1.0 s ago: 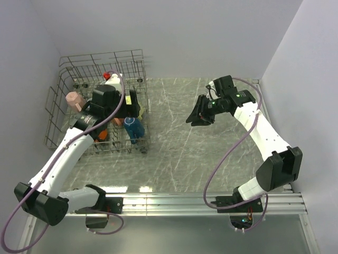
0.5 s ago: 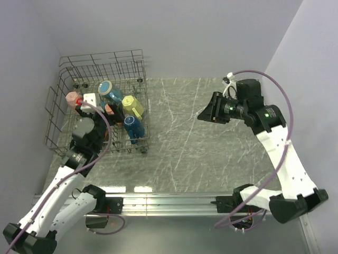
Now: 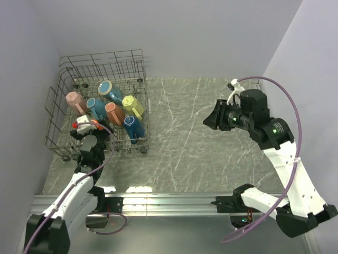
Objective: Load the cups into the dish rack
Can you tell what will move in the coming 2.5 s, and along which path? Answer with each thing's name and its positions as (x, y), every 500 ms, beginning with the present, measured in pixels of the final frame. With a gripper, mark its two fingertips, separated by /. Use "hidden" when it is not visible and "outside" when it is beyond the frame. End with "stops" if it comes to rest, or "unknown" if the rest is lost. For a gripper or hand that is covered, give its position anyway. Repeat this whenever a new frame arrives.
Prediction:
robot's left gripper: (87, 126)/(105, 119) (85, 123)/(102, 116) (81, 111)/(101, 106) (79, 119)/(100, 116) (81, 128)/(101, 124) (81, 130)/(101, 127)
robot's right gripper: (204, 121)/(209, 121) (208, 124)/(214, 124) (204, 121)/(214, 121) (199, 128)/(211, 127) (192, 138)/(207, 135) (193, 140)/(208, 136)

